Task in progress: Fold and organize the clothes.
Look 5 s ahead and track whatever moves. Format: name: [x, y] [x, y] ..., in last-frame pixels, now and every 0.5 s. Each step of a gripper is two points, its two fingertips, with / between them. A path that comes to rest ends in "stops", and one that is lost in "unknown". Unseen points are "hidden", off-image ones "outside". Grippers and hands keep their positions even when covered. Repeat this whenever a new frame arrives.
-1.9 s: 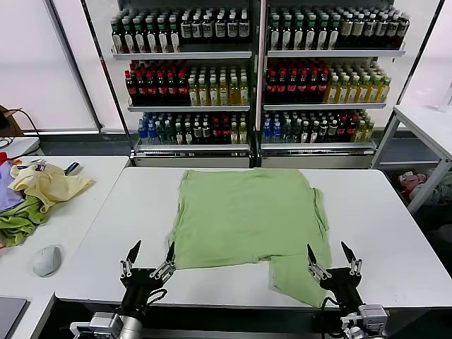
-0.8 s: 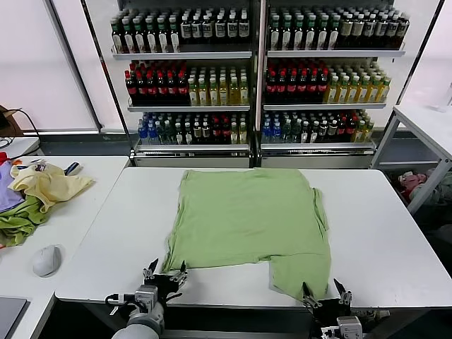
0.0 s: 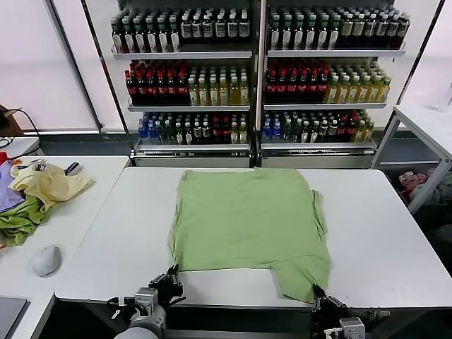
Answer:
light green shirt: [251, 225] [250, 218] [249, 208] [248, 206] [248, 205] [248, 205] [247, 205] [247, 205] [246, 208] [247, 219] [249, 237]
robot's left gripper: [177, 263]/[179, 263] [175, 245]/[177, 245] [180, 230]/[181, 230] [183, 216]/[185, 216] [179, 210]/[185, 212] [165, 216]/[187, 220] [166, 221]/[188, 225] [174, 227]/[181, 228] [175, 231]/[176, 232] [171, 246]/[173, 247] [163, 266]/[166, 266]
robot's right gripper: [315, 278]/[313, 278] [323, 247]/[320, 247] [321, 219]/[319, 219] [314, 206]/[312, 206] [307, 205]/[300, 206] [326, 210]/[303, 214] [332, 222]/[306, 223] [321, 229]/[307, 230] [317, 233]/[314, 233] [321, 249]/[318, 249] [331, 268]/[324, 269]

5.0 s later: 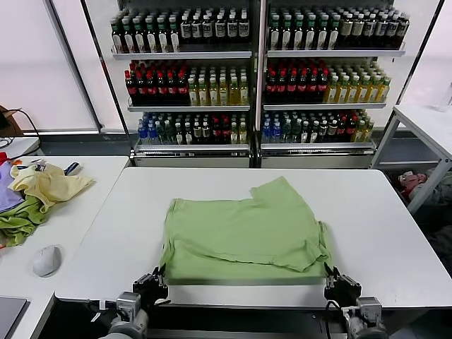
light green shirt: [249, 237] [249, 241] [249, 242] [249, 242] [249, 242] [248, 243] [247, 243] [245, 242] [244, 242] [245, 246] [246, 252]
robot's left gripper: [163, 266]/[166, 266] [149, 254]/[169, 257] [147, 229]/[175, 231] [155, 207]/[180, 208] [156, 202]/[180, 203] [163, 205]/[183, 206] [173, 207]/[180, 207] [174, 200]/[176, 200] [171, 199]/[173, 199] [172, 213]/[173, 213] [173, 234]/[175, 234]
robot's right gripper: [331, 268]/[324, 269] [334, 247]/[310, 252] [323, 208]/[296, 211] [309, 184]/[285, 187] [303, 180]/[281, 183] [295, 192]/[277, 192] [288, 199]/[282, 199] [284, 196]/[282, 196] [294, 185]/[292, 185] [307, 197]/[305, 197] [318, 223]/[316, 223]

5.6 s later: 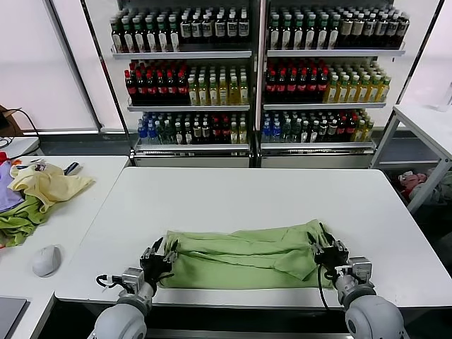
light green shirt: [248, 258] [248, 258] [242, 257] [218, 255] [179, 247] [191, 248] [203, 249] [209, 250] stops
robot's left gripper: [162, 240]/[179, 242] [157, 251]/[185, 251] [161, 254]/[177, 253] [150, 250]/[153, 250] [108, 214]/[111, 214] [146, 207]/[148, 207] [181, 216]/[184, 216] [216, 227]/[218, 227] [227, 218]/[240, 216] [192, 219]/[215, 213] [168, 235]/[193, 233]
robot's right gripper: [324, 236]/[305, 238] [328, 240]/[299, 244] [328, 238]/[299, 242] [328, 233]/[300, 237] [328, 230]/[299, 234] [327, 228]/[299, 232] [327, 228]/[298, 232] [325, 226]/[296, 230] stops

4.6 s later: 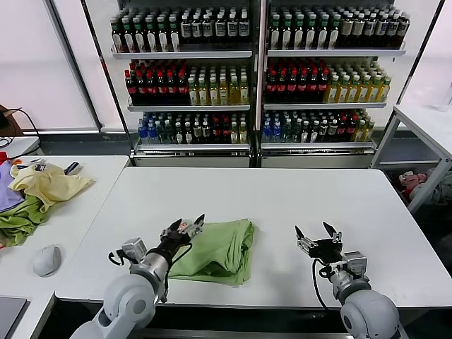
light green shirt: [211, 252] [211, 252] [211, 252] [210, 253] [201, 247] [185, 239] [170, 230] [175, 228] [195, 232] [206, 235] [206, 235]
robot's left gripper: [183, 221]/[206, 216] [166, 236]/[191, 235] [172, 241]/[187, 240] [181, 245]/[183, 244] [158, 232]/[160, 231] [104, 200]/[106, 199] [149, 199]/[151, 198] [212, 205]/[214, 204] [239, 204]/[251, 200] [196, 205]/[219, 199] [153, 215]/[178, 208]
robot's right gripper: [323, 226]/[295, 231] [323, 226]/[295, 231] [323, 224]/[295, 229] [324, 224]/[295, 228] [324, 222]/[296, 226] [322, 220]/[294, 224] [321, 221]/[293, 224] [321, 218]/[293, 222] [317, 215]/[289, 218] [291, 213]/[265, 216] [258, 216]/[234, 220]

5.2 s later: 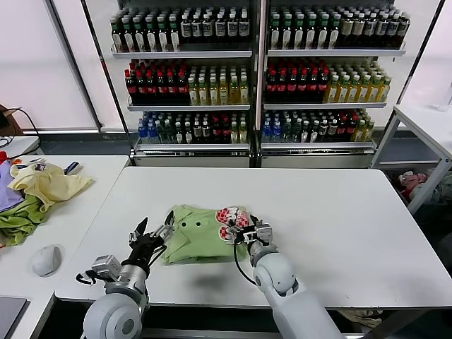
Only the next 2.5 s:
light green shirt: [206, 235] [212, 232] [239, 225] stops
robot's left gripper: [148, 219]/[174, 212] [143, 225]/[169, 218] [145, 225]/[172, 219] [149, 226]/[177, 222] [143, 224]/[172, 221] [137, 222]/[167, 219]
robot's right gripper: [251, 218]/[229, 222] [249, 219]/[241, 220] [274, 208]/[270, 209] [301, 206]/[281, 210] [320, 217]/[291, 223] [324, 217]/[294, 222]

